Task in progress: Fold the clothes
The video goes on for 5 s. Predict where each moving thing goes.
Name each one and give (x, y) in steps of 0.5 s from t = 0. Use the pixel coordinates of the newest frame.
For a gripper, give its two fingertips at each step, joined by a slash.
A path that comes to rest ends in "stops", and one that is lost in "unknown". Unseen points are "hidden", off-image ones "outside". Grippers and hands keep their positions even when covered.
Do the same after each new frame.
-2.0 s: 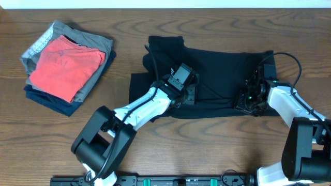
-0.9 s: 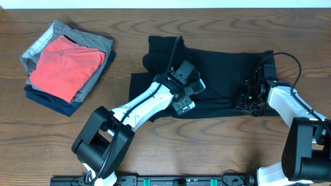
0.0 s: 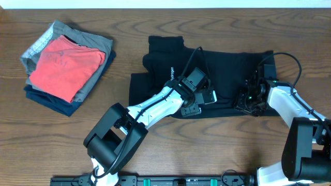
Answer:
robot's left gripper: (192, 95)/(195, 109) (194, 100)/(194, 103) (195, 98)/(196, 106) (196, 99)/(197, 107) (197, 100)/(199, 109) (197, 102)/(199, 109) (197, 102)/(197, 104) (198, 86)/(198, 87) (176, 85)/(183, 93) (174, 75)/(186, 86) (157, 98)/(165, 103)
robot's right gripper: (234, 107)/(243, 110) (234, 107)/(243, 111) (234, 107)/(243, 111) (234, 107)/(243, 111) (234, 107)/(243, 111) (234, 107)/(243, 111) (234, 107)/(243, 111) (235, 107)/(244, 111) (235, 108)/(245, 112) (247, 106)/(257, 110) (266, 108)/(275, 114)

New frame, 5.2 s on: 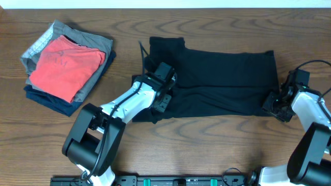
black t-shirt: (205, 83) (201, 87) (198, 94) stops
robot's left gripper: (154, 100)/(161, 104) (148, 103)/(156, 106) (140, 120)/(147, 122) (137, 102)/(154, 108) stops
robot's right gripper: (264, 109)/(274, 114) (268, 113)/(278, 119) (272, 118)/(281, 125) (277, 115)/(288, 123) (269, 103)/(280, 112) (264, 103)/(273, 111) (263, 101)/(271, 108) (267, 103)/(267, 103) (268, 108)/(268, 108) (269, 102)/(270, 103) (262, 99)/(269, 105)

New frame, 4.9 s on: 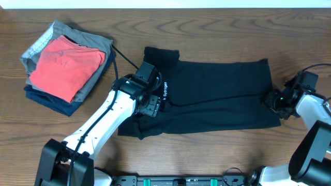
black t-shirt: (198, 97) (198, 97) (198, 97) (198, 97) (198, 97) (208, 103) (213, 105) stops
robot's left gripper: (136, 102)/(154, 108) (136, 102)/(154, 108) (136, 102)/(154, 109) (136, 102)/(154, 109) (137, 101)/(155, 107) (140, 110)/(157, 116) (146, 107)/(164, 114) (134, 96)/(155, 98) (143, 107)/(161, 108) (135, 118)/(153, 116) (128, 125)/(146, 121)
robot's right gripper: (262, 101)/(270, 108) (261, 81)/(266, 86) (263, 95)/(268, 102) (273, 114)/(281, 120) (271, 120)/(279, 126) (284, 140)/(288, 143) (291, 134)/(295, 138) (288, 112)/(293, 117) stops

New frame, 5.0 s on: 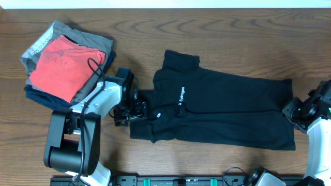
robot's left gripper: (128, 124)/(147, 120) (127, 122)/(142, 119) (131, 117)/(141, 114) (131, 125)/(132, 125) (119, 127)/(120, 127) (135, 109)/(151, 106) (159, 109)/(164, 109) (158, 105)/(173, 107) (163, 107)/(176, 114) (162, 109)/(174, 115) (170, 106)/(170, 106)

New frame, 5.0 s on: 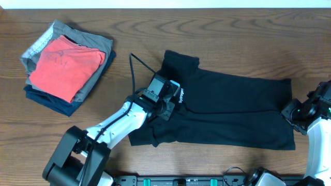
robot's left gripper: (170, 105)/(171, 105) (187, 102)/(188, 102) (195, 110)/(197, 111) (192, 109)/(194, 110) (188, 106)/(190, 107) (186, 103)/(188, 104) (186, 104)/(187, 105) (185, 105)/(186, 106) (185, 105)/(186, 106) (179, 113)/(180, 114) (166, 126)/(166, 127)
robot's right gripper: (285, 112)/(291, 119) (284, 112)/(291, 119) (282, 111)/(289, 117) (231, 96)/(242, 98) (202, 104)/(212, 102) (193, 109)/(200, 107) (195, 105)/(205, 105) (192, 104)/(201, 110) (192, 104)/(197, 107) (194, 101)/(197, 103) (194, 101)/(194, 101)

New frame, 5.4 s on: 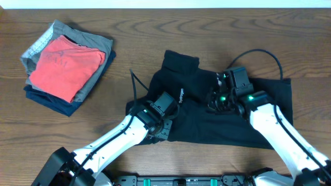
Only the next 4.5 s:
robot's left gripper: (161, 129)/(162, 129) (156, 125)/(157, 125) (162, 122)/(173, 126) (153, 125)/(164, 129) (146, 127)/(158, 131) (140, 130)/(149, 133) (141, 135)/(151, 139) (149, 139)/(149, 139) (139, 127)/(140, 127) (142, 126)/(142, 126)
robot's right gripper: (205, 102)/(205, 102) (225, 115)/(225, 115) (227, 115)/(227, 115) (226, 115)/(235, 118) (240, 116)/(249, 120) stops

